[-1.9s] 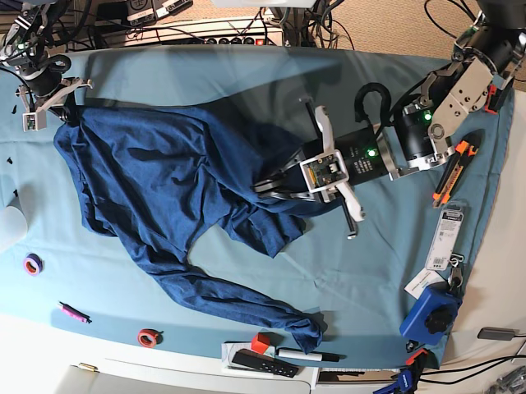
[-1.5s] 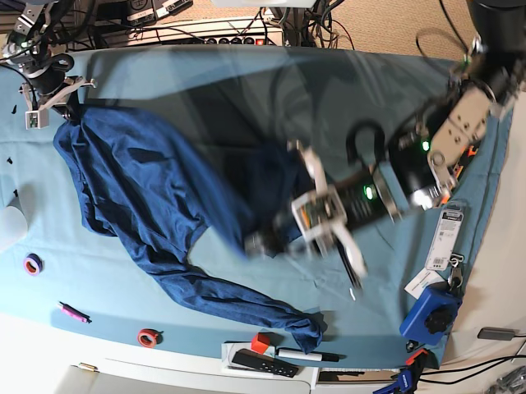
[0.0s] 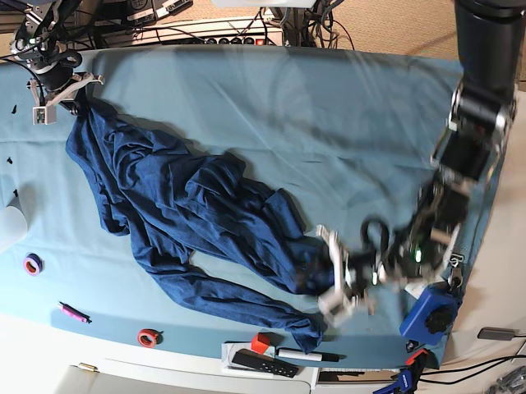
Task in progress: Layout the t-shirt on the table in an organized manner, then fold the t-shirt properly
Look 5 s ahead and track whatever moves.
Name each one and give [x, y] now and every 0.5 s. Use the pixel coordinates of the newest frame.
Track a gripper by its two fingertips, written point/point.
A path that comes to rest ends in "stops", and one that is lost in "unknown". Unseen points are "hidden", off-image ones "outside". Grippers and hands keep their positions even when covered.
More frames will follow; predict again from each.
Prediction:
blue long-sleeved t-shirt: [187, 218] [190, 219] [192, 220] [192, 220] [192, 220] [193, 220] [194, 215] [195, 210] [196, 203] [200, 190] [201, 185]
robot's left gripper: [306, 306]/[294, 290] [306, 222]/[293, 205] [297, 218]/[284, 202] [297, 221]/[278, 199] [286, 216]/[283, 213] [296, 212]/[295, 210] [321, 158]/[320, 156] [358, 122]/[357, 120] [402, 88]/[401, 87] [448, 112]/[446, 110] [457, 107]/[455, 105]
robot's right gripper: [89, 108]/[88, 108] [89, 108]/[88, 108] [89, 109]/[88, 109] [88, 109]/[88, 109] [88, 109]/[88, 109] [88, 109]/[88, 109] [83, 119]/[82, 119] [80, 116]/[79, 116] [56, 124]/[56, 124] [40, 132]/[39, 132] [32, 138]/[31, 138]

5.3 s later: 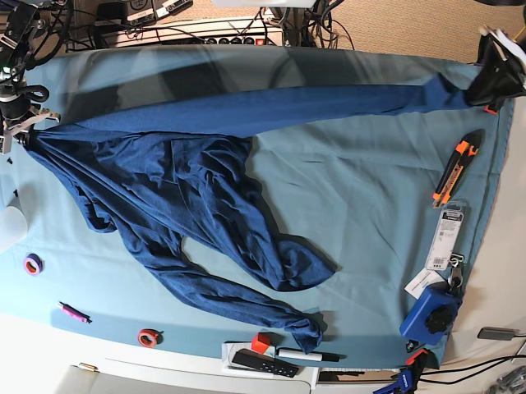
blue long-sleeved t-shirt: [201, 184] [201, 184] [189, 180] [189, 176] [189, 176] [189, 176] [190, 176] [194, 177] [197, 176] stops
robot's left gripper: [479, 106]/[478, 105] [492, 109]/[491, 108] [497, 113]/[487, 108] [437, 144]/[428, 138] [255, 173]/[247, 157] [190, 172]/[184, 157] [212, 184]/[211, 182] [280, 200]/[279, 198] [362, 195]/[359, 193] [368, 198]/[353, 188] [350, 195]/[334, 182]

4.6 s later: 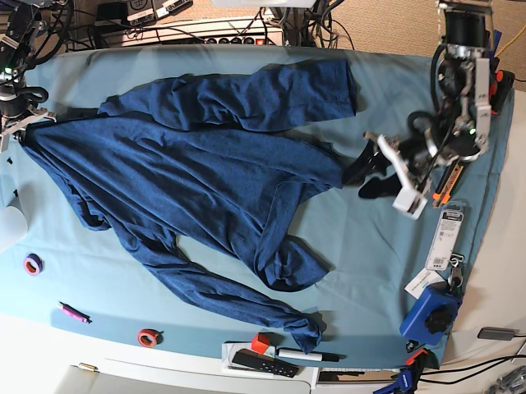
blue long-sleeved t-shirt: [199, 176] [199, 176] [199, 176] [209, 185] [210, 176] [207, 174] [207, 174] [208, 174] [216, 175] [220, 176] [220, 176]
robot's left gripper: [364, 201]/[348, 190] [346, 185]/[331, 172] [341, 180]/[340, 179] [412, 230]/[411, 229] [411, 157]/[410, 156] [417, 163]/[406, 158] [402, 160]/[388, 151] [354, 137]/[343, 130] [399, 162]/[398, 162] [406, 165]/[405, 165] [413, 168]/[398, 162]
robot's right gripper: [28, 133]/[27, 133] [28, 133]/[27, 133] [28, 133]/[27, 132] [28, 133]/[27, 132] [29, 130]/[28, 130] [35, 129]/[23, 126] [35, 130]/[23, 127] [35, 130]/[23, 127] [39, 125]/[39, 125] [71, 114]/[67, 113] [75, 114]/[60, 109]

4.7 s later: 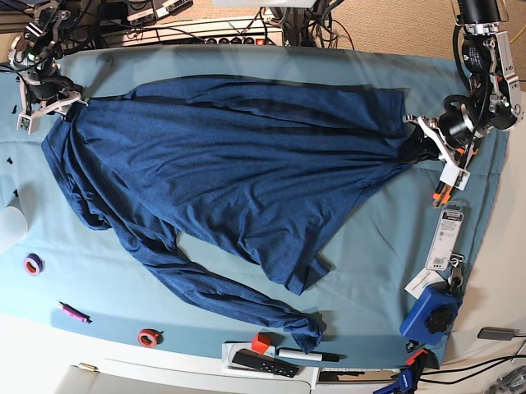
robot's left gripper: [406, 165]/[405, 165] [414, 171]/[398, 165] [467, 189]/[452, 184] [478, 128]/[466, 123] [431, 108]/[417, 101] [436, 119]/[420, 107] [404, 92]/[390, 82] stops
robot's right gripper: [78, 113]/[63, 108] [70, 114]/[55, 109] [37, 134]/[24, 128] [46, 113]/[36, 105] [49, 108]/[39, 99] [49, 109]/[38, 101] [59, 102]/[51, 92] [55, 131]/[47, 120] [96, 151]/[95, 151] [103, 150]/[94, 147] [95, 172]/[94, 171]

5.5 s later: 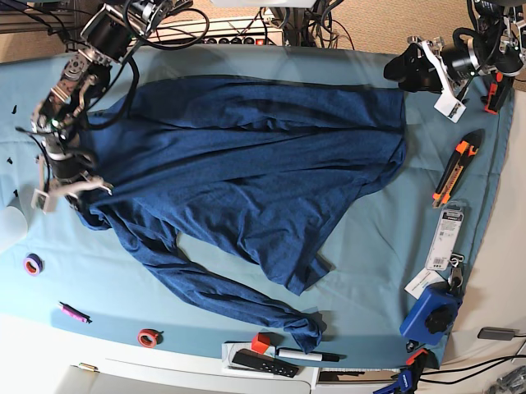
blue long-sleeved t-shirt: [227, 178] [230, 180] [230, 180] [230, 178] [230, 178] [231, 179] [232, 180] [232, 180] [240, 185] stops
robot's left gripper: [404, 91]/[390, 81] [403, 91]/[390, 81] [403, 91]/[390, 81] [416, 165]/[400, 154] [381, 258]/[367, 253] [327, 270]/[308, 268] [298, 258]/[281, 256] [302, 268]/[300, 268] [352, 277]/[350, 277] stops
robot's right gripper: [93, 208]/[92, 208] [112, 241]/[112, 241] [111, 234]/[98, 231] [59, 230]/[39, 222] [60, 204]/[43, 196] [63, 199]/[47, 191] [64, 199]/[47, 190] [64, 199]/[47, 190] [63, 200]/[47, 192] [85, 214]/[64, 206] [92, 224]/[73, 215]

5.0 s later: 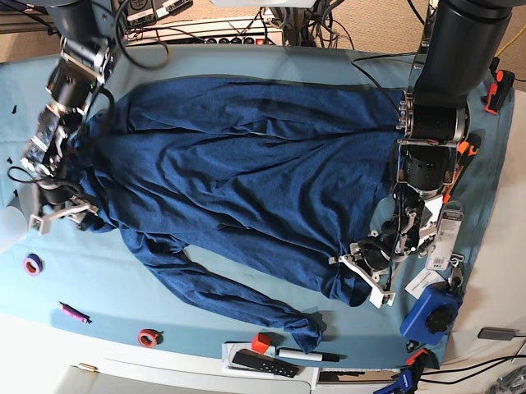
blue long-sleeved t-shirt: [240, 185] [241, 185] [241, 188] [242, 192] [242, 197] stops
robot's left gripper: [349, 278]/[347, 278] [350, 278]/[348, 278] [370, 286]/[368, 287] [377, 296]/[375, 297] [374, 315]/[372, 316] [385, 312]/[361, 313] [390, 286]/[371, 282] [378, 218]/[362, 205] [394, 180]/[378, 168] [390, 175]/[374, 161] [388, 169]/[373, 156]
robot's right gripper: [92, 224]/[73, 215] [94, 226]/[92, 225] [70, 239]/[70, 238] [62, 252]/[61, 251] [44, 257]/[43, 257] [43, 252]/[30, 244] [38, 241]/[25, 234] [69, 182]/[56, 181] [129, 99]/[121, 97] [154, 96]/[149, 93] [147, 83]/[138, 83]

